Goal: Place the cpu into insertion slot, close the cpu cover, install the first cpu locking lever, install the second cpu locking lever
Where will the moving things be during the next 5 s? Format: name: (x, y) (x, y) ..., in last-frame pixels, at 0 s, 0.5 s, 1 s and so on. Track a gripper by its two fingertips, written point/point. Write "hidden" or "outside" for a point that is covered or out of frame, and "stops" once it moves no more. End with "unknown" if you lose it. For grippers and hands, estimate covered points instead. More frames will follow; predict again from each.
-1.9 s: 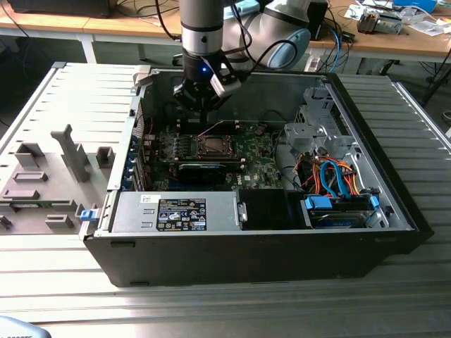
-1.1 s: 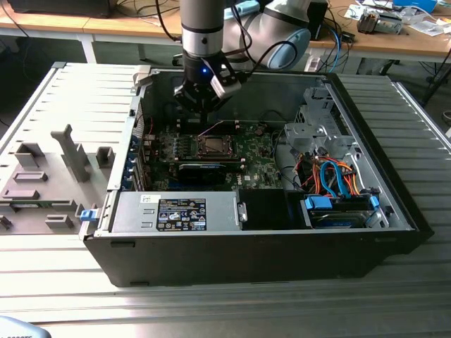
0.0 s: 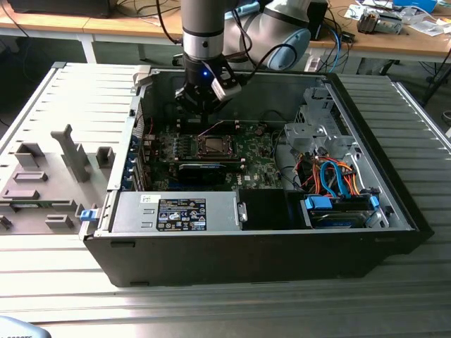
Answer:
gripper: (205, 128)/(205, 128) (210, 131)/(210, 131) (213, 132)/(212, 132) (215, 133)/(214, 133) (216, 134)/(216, 134) (218, 135)/(218, 135) (219, 136)/(218, 136) (219, 135)/(219, 136) (219, 134)/(219, 134) (219, 135)/(219, 135) (220, 139)/(219, 139)

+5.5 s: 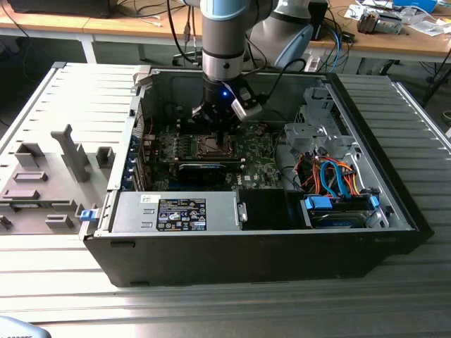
gripper: (220, 144)/(220, 144) (220, 147)/(220, 147) (221, 143)/(220, 143) (221, 141)/(221, 141) (221, 140)/(221, 140) (221, 141)/(221, 141) (222, 143)/(221, 143) (222, 147)/(222, 147) (222, 149)/(222, 149) (222, 152)/(222, 152) (223, 156)/(222, 156)

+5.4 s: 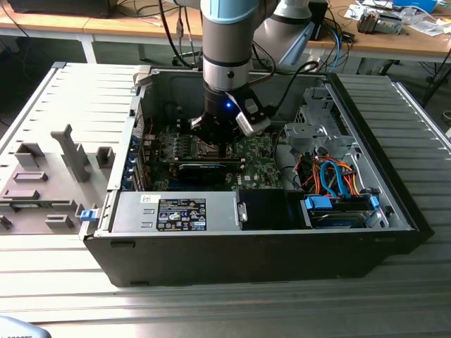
gripper: (223, 156)/(222, 156) (222, 151)/(222, 152) (216, 151)/(216, 151) (213, 153)/(213, 153) (208, 154)/(208, 154) (202, 156)/(202, 156) (197, 158)/(197, 158) stops

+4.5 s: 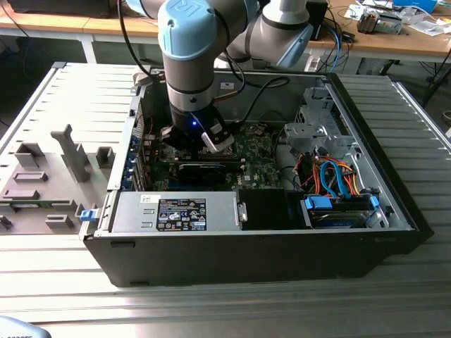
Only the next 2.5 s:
gripper: (196, 158)/(196, 158) (196, 159)/(196, 159) (196, 157)/(196, 157) (203, 155)/(202, 155) (210, 152)/(210, 152) (214, 149)/(214, 149)

